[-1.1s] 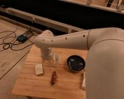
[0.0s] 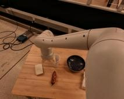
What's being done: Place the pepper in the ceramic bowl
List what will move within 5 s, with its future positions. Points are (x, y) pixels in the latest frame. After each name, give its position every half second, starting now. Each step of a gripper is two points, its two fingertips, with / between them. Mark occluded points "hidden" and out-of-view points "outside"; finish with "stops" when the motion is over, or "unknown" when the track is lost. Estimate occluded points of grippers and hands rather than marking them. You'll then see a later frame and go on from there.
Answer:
red chili pepper: (54, 78) (54, 78) (54, 78) (54, 78) (54, 78) (54, 78) (54, 78) (54, 78) (54, 78) (55, 76) (60, 72)
robot's right gripper: (44, 65)/(56, 64) (44, 65)/(56, 64) (44, 65)/(56, 64) (46, 68)/(58, 67) (48, 72)/(59, 71) (49, 74)/(60, 74) (49, 76)/(60, 75) (50, 76)/(60, 75) (54, 76)/(57, 76) (55, 75)/(56, 75) (62, 70)/(63, 70)

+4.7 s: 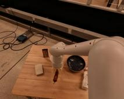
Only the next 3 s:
red chili pepper: (56, 75) (63, 69) (68, 66) (73, 64) (77, 62) (77, 63) (78, 64)
robot's right gripper: (58, 74)/(59, 74) (65, 67)/(66, 67) (71, 62)/(72, 62) (74, 60)/(79, 61) (72, 59)/(84, 62) stops

